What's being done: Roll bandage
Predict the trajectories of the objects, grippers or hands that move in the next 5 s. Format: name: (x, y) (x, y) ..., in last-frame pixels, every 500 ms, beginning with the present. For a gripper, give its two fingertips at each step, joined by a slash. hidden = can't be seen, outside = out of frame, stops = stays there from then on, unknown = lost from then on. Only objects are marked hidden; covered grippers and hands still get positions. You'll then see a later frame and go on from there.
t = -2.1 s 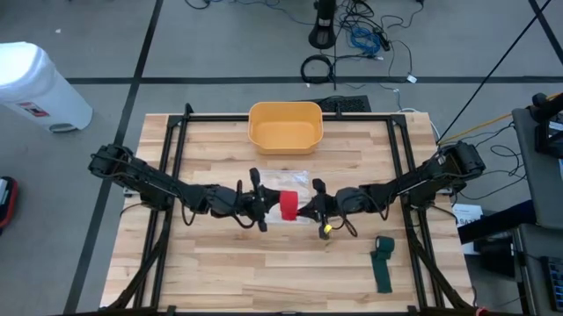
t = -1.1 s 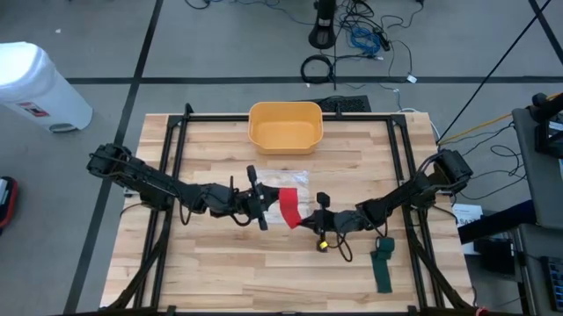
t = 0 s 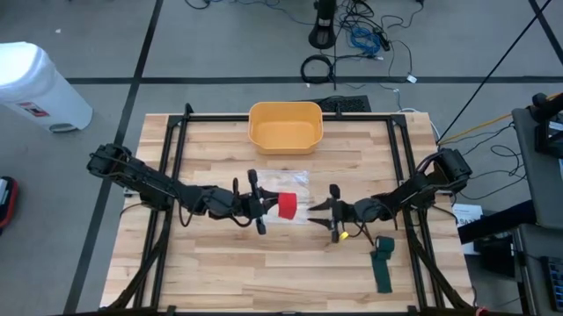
robot's left gripper: (286, 196)/(287, 196) (287, 196)/(287, 197) (287, 194)/(288, 195) (287, 195)/(288, 196) (286, 206)/(286, 207) (283, 215)/(283, 216) (283, 220)/(283, 221) (282, 216)/(282, 217) (284, 209)/(283, 210) (286, 204)/(286, 205) (286, 201)/(286, 202)
robot's right gripper: (308, 218)/(308, 210) (293, 221)/(294, 208) (286, 217)/(286, 213) (281, 212)/(281, 212) (284, 200)/(284, 200) (284, 188)/(284, 188) (284, 185)/(284, 185) (282, 191)/(282, 191) (286, 206)/(286, 206) (285, 213)/(285, 213) (285, 218)/(284, 210)

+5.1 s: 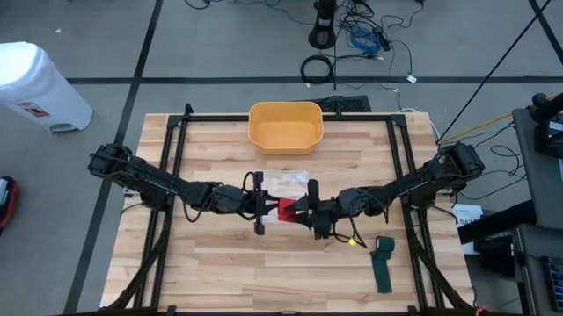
red bandage roll: (287, 210) (286, 209) (286, 209) (284, 208) (281, 208) (278, 205) stops
robot's left gripper: (287, 201)/(287, 202) (286, 199)/(286, 200) (285, 200)/(285, 201) (285, 200)/(285, 201) (280, 201)/(281, 201) (278, 197)/(278, 197) (278, 194)/(278, 195) stops
robot's right gripper: (286, 218)/(284, 211) (289, 220)/(289, 212) (302, 221)/(302, 212) (310, 222)/(311, 214) (304, 215)/(305, 207) (286, 216)/(287, 208) (282, 214)/(282, 207) (277, 214)/(277, 210) (279, 215)/(279, 215) (284, 219)/(284, 219) (280, 223)/(280, 223)

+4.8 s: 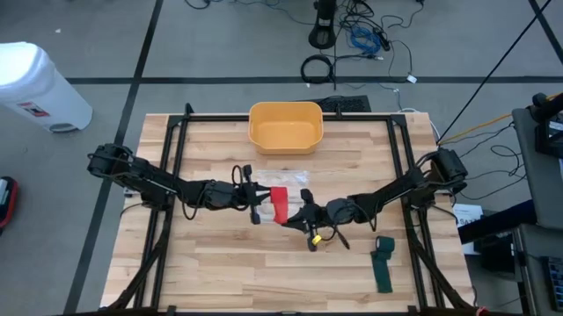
red bandage roll: (279, 202) (279, 202) (279, 204) (279, 207) (278, 210) (278, 210) (279, 208) (280, 208) (285, 202) (305, 198) (323, 197)
robot's left gripper: (277, 189)/(277, 190) (277, 194)/(278, 195) (278, 198)/(278, 199) (277, 201)/(277, 202) (278, 205)/(278, 206) (278, 205)/(278, 206) (278, 201)/(278, 202) (279, 201)/(279, 202) (275, 194)/(277, 205) (265, 192)/(267, 205) (266, 193)/(269, 205)
robot's right gripper: (281, 225)/(281, 225) (280, 219)/(280, 219) (280, 208)/(280, 208) (284, 209)/(285, 204) (294, 222)/(294, 214) (288, 220)/(289, 209) (286, 216)/(287, 205) (281, 212)/(281, 208) (284, 207)/(284, 207) (312, 199)/(312, 199) (324, 202)/(324, 201)

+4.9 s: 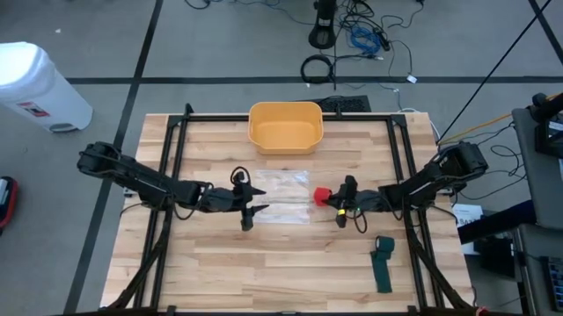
robot's left gripper: (266, 193)/(268, 205) (266, 193)/(268, 205) (266, 193)/(269, 205) (266, 193)/(269, 205) (266, 193)/(269, 205) (266, 193)/(268, 205) (266, 193)/(268, 205) (264, 192)/(266, 204) (257, 191)/(260, 203) stops
robot's right gripper: (322, 200)/(323, 200) (329, 202)/(329, 202) (333, 207)/(333, 206) (332, 207)/(332, 206) (329, 207)/(329, 202) (330, 207)/(330, 199) (331, 209)/(331, 200) (321, 204)/(322, 195) (288, 187)/(290, 178) (292, 176)/(293, 168) (293, 181)/(293, 181)

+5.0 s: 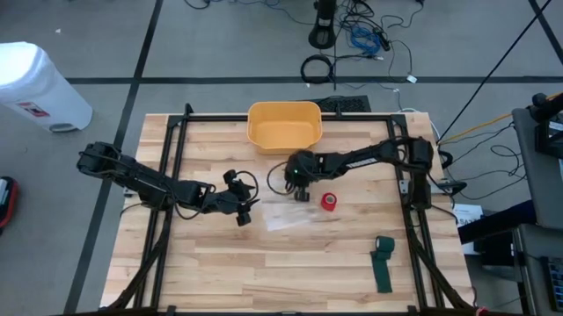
clear plastic bag: (287, 201) (287, 202) (287, 209) (285, 211) (285, 212) (283, 205) (282, 199) (280, 196) (277, 193) stops
robot's left gripper: (255, 188)/(259, 199) (259, 183)/(263, 195) (263, 192)/(265, 206) (269, 198)/(269, 209) (270, 196)/(270, 204) (270, 199)/(270, 199) (265, 184)/(265, 184) (270, 196)/(270, 196) (277, 201)/(277, 201) (280, 203)/(280, 203) (281, 203)/(281, 203)
robot's right gripper: (293, 181)/(293, 181) (287, 180)/(287, 180) (291, 188)/(291, 188) (284, 199)/(284, 199) (283, 199)/(283, 199) (282, 199)/(282, 199) (285, 201)/(285, 200) (288, 218)/(288, 213) (282, 208)/(283, 205) (283, 192)/(284, 192) (286, 199)/(286, 199)

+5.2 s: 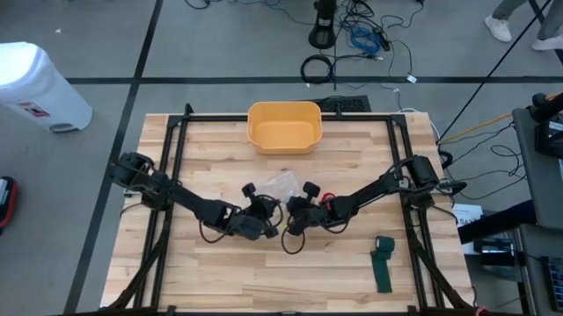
red bandage roll: (328, 202) (328, 202) (328, 202) (328, 202) (328, 202) hidden hidden hidden hidden (305, 204) (308, 207)
clear plastic bag: (278, 191) (281, 192) (281, 190) (282, 190) (283, 191) (283, 191) (283, 191) (287, 193) (293, 196) (298, 196) (300, 193)
robot's left gripper: (280, 200)/(280, 200) (279, 202)/(279, 202) (279, 202)/(279, 202) (279, 203)/(279, 203) (280, 204)/(280, 204) (280, 203)/(280, 203) (280, 203)/(280, 203) (283, 203)/(283, 203) (289, 206)/(289, 206) (298, 204)/(298, 204) (302, 205)/(302, 205)
robot's right gripper: (287, 204)/(287, 204) (287, 208)/(287, 207) (301, 210)/(302, 203) (320, 210)/(322, 202) (326, 216)/(327, 209) (327, 208)/(328, 201) (327, 208)/(329, 201) (320, 206)/(320, 206) (301, 207)/(301, 207) (306, 209)/(306, 209) (310, 209)/(310, 208)

